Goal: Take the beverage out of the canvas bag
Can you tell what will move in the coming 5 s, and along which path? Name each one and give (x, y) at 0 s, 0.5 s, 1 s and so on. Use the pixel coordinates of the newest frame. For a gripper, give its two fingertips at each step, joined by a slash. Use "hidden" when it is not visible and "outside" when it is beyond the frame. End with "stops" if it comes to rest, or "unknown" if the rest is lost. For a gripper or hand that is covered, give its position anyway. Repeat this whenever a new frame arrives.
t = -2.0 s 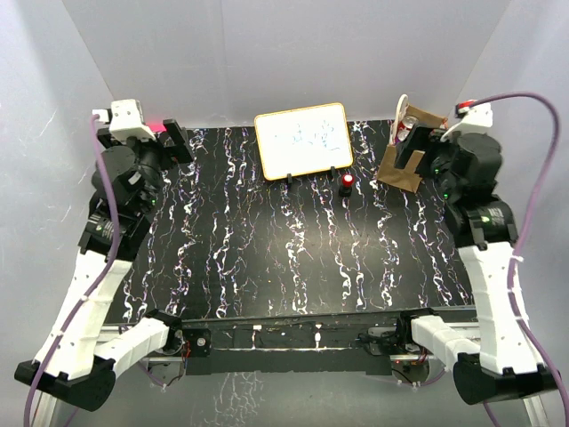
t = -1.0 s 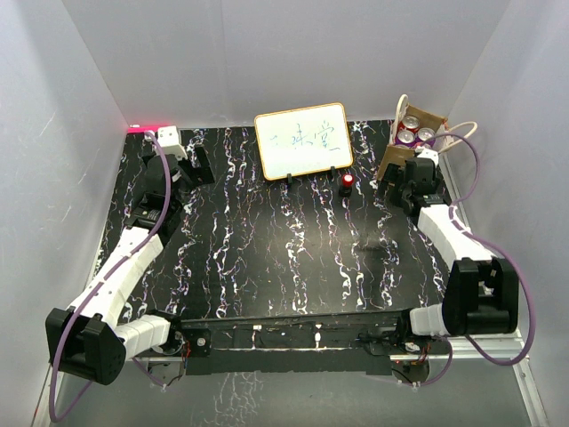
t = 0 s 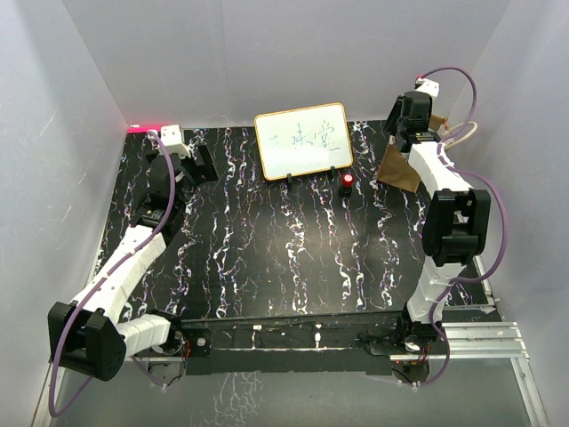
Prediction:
brown canvas bag: (410, 149) (410, 152) (409, 171) (405, 194) (400, 209) (393, 223) (368, 240) (316, 253) (312, 254) stops
purple soda can: hidden hidden (412, 158) (409, 183) (405, 196) (398, 209) hidden (333, 249) (328, 250) stops
purple soda can: hidden hidden (404, 171) (403, 197) (398, 211) hidden hidden (309, 248) (305, 249) stops
red cola can: hidden hidden (396, 158) (391, 184) (388, 196) (376, 206) hidden (317, 231) stops
left gripper: (176, 186)/(216, 179) (177, 186)/(217, 179) (181, 186)/(221, 179) (184, 189)/(223, 181) (184, 189)/(223, 181) (191, 190)/(227, 184) (195, 192)/(231, 187) (185, 203)/(224, 200) (214, 188)/(245, 207) (236, 180)/(262, 207) (265, 183)/(286, 210)
right gripper: (386, 133)/(414, 142) (398, 146)/(409, 150) (406, 180)/(413, 184) (408, 211)/(415, 216) (402, 225)/(408, 231) (371, 226)/(377, 233) (325, 235)/(331, 240) (267, 235)/(271, 239) (281, 230)/(302, 247) (307, 223)/(331, 246) (323, 224)/(334, 245)

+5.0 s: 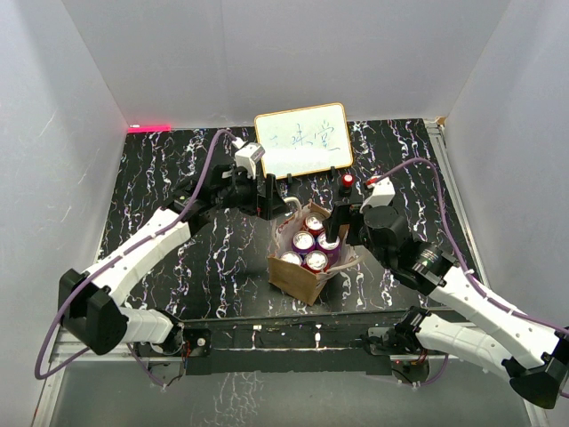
left gripper: (267, 183)/(288, 210) (263, 205)/(276, 216) (264, 215)/(270, 220) (266, 224)/(271, 225) (267, 230)/(272, 229) stops
right gripper: (325, 224)/(334, 245) (314, 253)/(326, 265) (317, 272)/(326, 278) (318, 263)/(330, 270) (316, 247)/(343, 247) (316, 246)/(344, 246) (314, 246)/(343, 246) (312, 246)/(342, 246) (311, 246)/(341, 246) (313, 246)/(340, 245) (315, 243)/(341, 242)

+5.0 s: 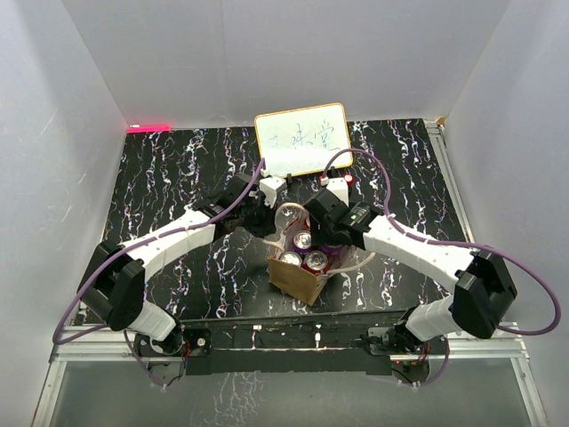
purple soda can: (329, 246) (328, 238) (326, 220) (359, 191) (378, 200) (381, 207) stops
right gripper: (315, 243)/(341, 242) (315, 234)/(341, 233) (314, 215)/(341, 215) (347, 183)/(374, 187) (367, 189)/(392, 195) (372, 195)/(396, 201) (369, 194)/(393, 200) (369, 194)/(393, 200) (366, 193)/(396, 203) (373, 212)/(402, 222) (357, 195)/(384, 214)

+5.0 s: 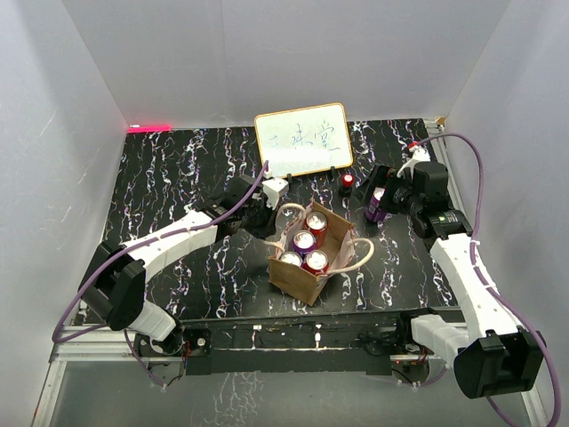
right gripper: (357, 195)/(384, 213) (305, 220)/(331, 235) (311, 245)/(338, 247) (299, 253)/(317, 276) (298, 253)/(316, 276) (299, 255)/(316, 276) (301, 256)/(316, 275) (301, 244)/(317, 265) (303, 230)/(319, 250) (319, 212)/(339, 231) (361, 205)/(386, 221)

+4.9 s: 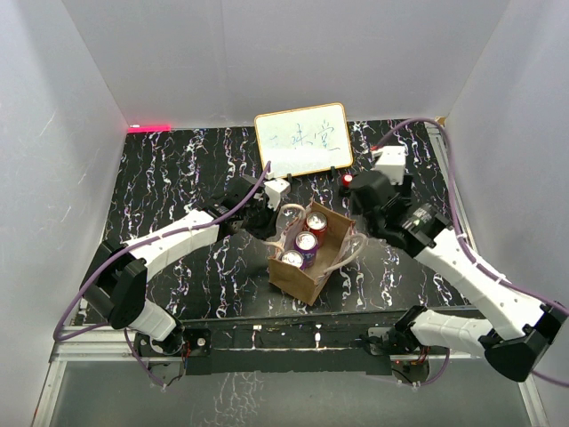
right gripper: (353, 206)/(378, 222) (393, 199)/(415, 215) (398, 199)/(421, 215) (397, 197)/(420, 214) (396, 196)/(421, 214) (397, 183)/(426, 203) (394, 204)/(423, 223) (351, 202)/(381, 216) (315, 200)/(346, 210) (298, 231)/(327, 235) (294, 234)/(322, 246)

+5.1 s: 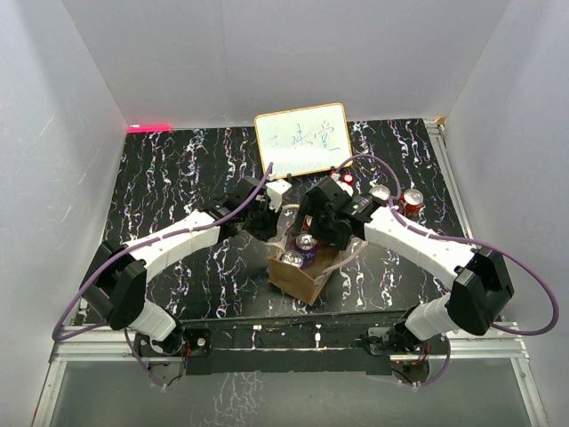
purple soda can: (306, 250) (306, 250) (306, 250) (306, 250) (309, 249) (313, 244) (316, 228) (327, 215) hidden hidden (386, 235)
right gripper: (293, 233)/(322, 248) (290, 235)/(321, 252) (291, 237)/(321, 255) (295, 241)/(320, 256) (297, 241)/(321, 255) (301, 234)/(326, 248) (306, 222)/(329, 235) (325, 211)/(350, 224) (357, 206)/(382, 222) (383, 219)/(405, 235) (373, 226)/(398, 238)

